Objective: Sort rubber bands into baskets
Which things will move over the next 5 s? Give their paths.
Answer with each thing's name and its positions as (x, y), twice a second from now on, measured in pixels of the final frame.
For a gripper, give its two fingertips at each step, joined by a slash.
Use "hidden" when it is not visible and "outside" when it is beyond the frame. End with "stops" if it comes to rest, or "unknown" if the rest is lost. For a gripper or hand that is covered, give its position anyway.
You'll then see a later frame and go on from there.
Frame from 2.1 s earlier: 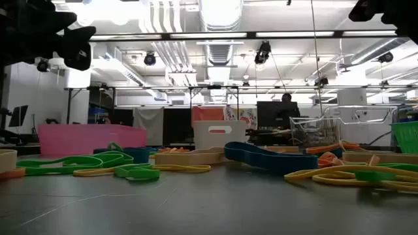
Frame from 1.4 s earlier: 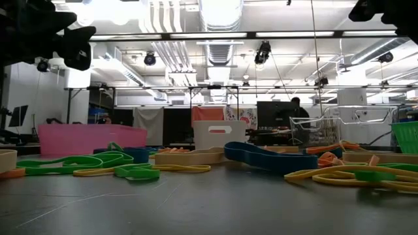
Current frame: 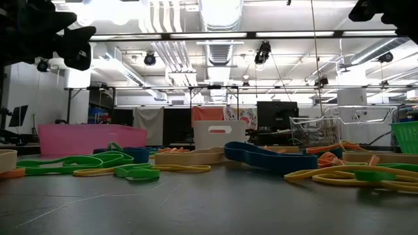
left gripper: (76, 16)/(95, 29) (76, 16)/(95, 29) (76, 16)/(95, 29) (76, 16)/(95, 29) (76, 16)/(95, 29) outside (93, 6)/(123, 14) (127, 37)/(133, 56) (99, 101)/(108, 102) (92, 118)/(105, 119) (90, 133)/(104, 132)
right gripper: outside outside outside outside (333, 22)/(339, 14) (322, 13)/(328, 6) (303, 28)/(307, 22) (313, 38)/(317, 30) (304, 40)/(308, 33) (303, 48)/(306, 42) (300, 54)/(304, 47)

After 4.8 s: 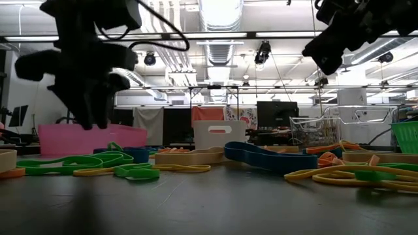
dark blue rubber band: (122, 155) (122, 155) (122, 155) (122, 155) (122, 152) (122, 148) (121, 144) (78, 99) (35, 54) (9, 27) hidden
left gripper: (88, 129)/(103, 129) (92, 138)/(106, 136) (95, 147)/(109, 144) (99, 155)/(112, 151) (99, 151)/(110, 148) (100, 147)/(108, 145) (101, 143)/(106, 142) outside outside outside outside
right gripper: (302, 53)/(305, 47) (298, 55)/(302, 47) (295, 57)/(299, 47) (291, 59)/(296, 48) stops

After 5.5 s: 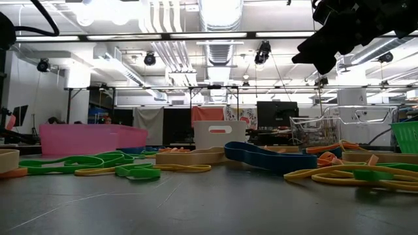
left gripper: outside outside (127, 50)/(131, 48) (144, 63)/(148, 61) (161, 78)/(165, 75) (161, 82)/(165, 79) (153, 88)/(157, 86) (139, 97)/(148, 95) (133, 86)/(140, 85) (133, 76)/(139, 74) (140, 70)/(144, 67)
right gripper: (292, 60)/(297, 48) (290, 57)/(296, 45) (282, 68)/(288, 55) (277, 93)/(284, 80) (277, 96)/(281, 93) (275, 115)/(278, 110) (276, 117)/(280, 114) (250, 119)/(248, 116) (262, 133)/(259, 130) (269, 144)/(266, 141) (272, 150)/(269, 147)

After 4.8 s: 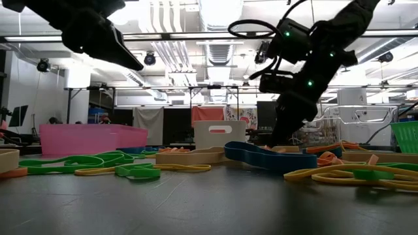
left gripper: (138, 70)/(144, 67) (142, 70)/(146, 66) (144, 66)/(148, 62) (147, 62)/(151, 59) (150, 59)/(153, 55) (151, 56)/(155, 50) (151, 63)/(155, 57) (156, 93)/(160, 89) (168, 129)/(172, 127) (177, 142)/(181, 140) (177, 147)/(181, 145)
right gripper: (270, 148)/(267, 145) (275, 153)/(271, 151) (291, 131)/(287, 129) (307, 109)/(303, 107) (323, 86)/(319, 86) (323, 99)/(316, 98) (318, 98)/(308, 98) (306, 91)/(296, 89) (298, 85)/(288, 83) (298, 85)/(288, 84) (300, 88)/(290, 87)

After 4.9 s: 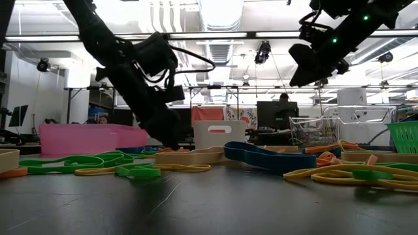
small orange rubber band: (171, 151) (171, 151) (171, 151) (171, 151) (172, 151) (172, 151) (172, 151) (172, 151) (174, 152) (175, 152) (179, 145)
left gripper: (176, 150)/(180, 148) (174, 136)/(181, 134) (168, 134)/(180, 132) (167, 144)/(181, 145) (167, 149)/(176, 150) (170, 151)/(174, 150) (174, 127)/(178, 127) (170, 140)/(184, 138) (168, 147)/(179, 147) (171, 152)/(176, 153) (177, 143)/(181, 143)

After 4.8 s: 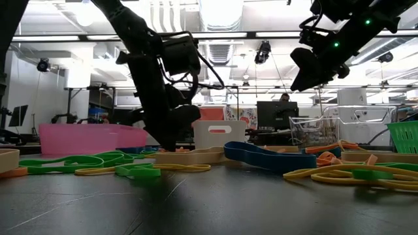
small orange rubber band: (175, 151) (185, 135) (152, 130) (120, 125) (100, 122) hidden hidden hidden hidden hidden hidden
wide tan rubber band: (192, 157) (192, 157) (192, 157) (192, 157) (192, 157) (192, 157) (192, 157) (192, 157) (193, 157) (195, 155) (198, 144)
left gripper: (172, 151)/(175, 151) (185, 131)/(189, 131) (153, 125)/(157, 125) (121, 120)/(125, 119) (106, 110)/(110, 109) (117, 95)/(121, 93) (129, 79)/(132, 76) (135, 71)/(138, 67) stops
right gripper: (300, 91)/(290, 89) (300, 91)/(291, 90) (300, 92)/(290, 91) (300, 92)/(290, 92) (288, 93)/(278, 92) (257, 94)/(249, 92) (226, 95)/(221, 92) (208, 106)/(203, 103) (209, 134)/(201, 130) (208, 153)/(198, 149) (198, 135)/(194, 133)

